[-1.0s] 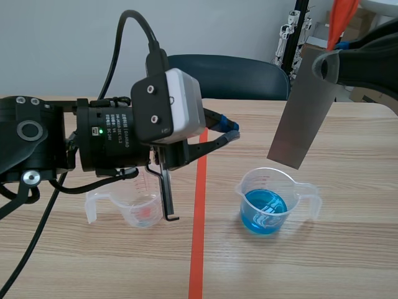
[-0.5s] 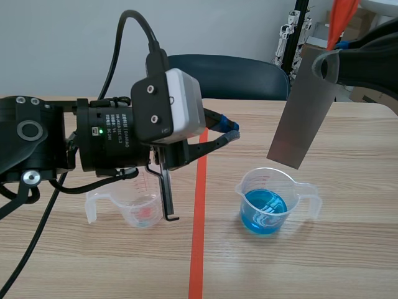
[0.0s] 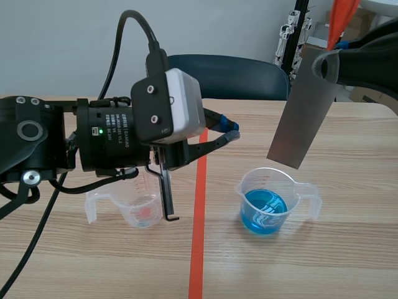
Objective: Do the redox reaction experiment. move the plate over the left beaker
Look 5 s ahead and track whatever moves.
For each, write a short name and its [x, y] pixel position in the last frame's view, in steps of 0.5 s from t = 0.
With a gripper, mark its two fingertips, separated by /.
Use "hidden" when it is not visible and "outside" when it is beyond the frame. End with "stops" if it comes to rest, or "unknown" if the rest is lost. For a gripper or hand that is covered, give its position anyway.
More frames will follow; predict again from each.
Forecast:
metal plate with orange ribbon: [305, 106] [300, 105] [296, 105] [285, 101] [254, 95] [210, 93] [167, 92] [126, 91] [103, 99] [98, 117] [101, 115]
robot's left gripper: [234, 135]/[234, 135] [234, 135]/[234, 135] [207, 145]/[207, 145] [143, 177]/[143, 177] [95, 207]/[95, 207] [70, 246]/[70, 246] [79, 290]/[79, 290] outside [62, 289]/[68, 292] [22, 249]/[87, 279] [26, 249]/[89, 278]
robot's right gripper: [325, 61]/[325, 60] [318, 60]/[318, 60] [317, 60]/[317, 60] [300, 48]/[300, 48] [261, 52]/[262, 51] [208, 56]/[208, 55] [158, 51]/[159, 50] [113, 46]/[114, 45] [91, 54]/[93, 54] [86, 72]/[87, 71] [89, 72]/[90, 71]

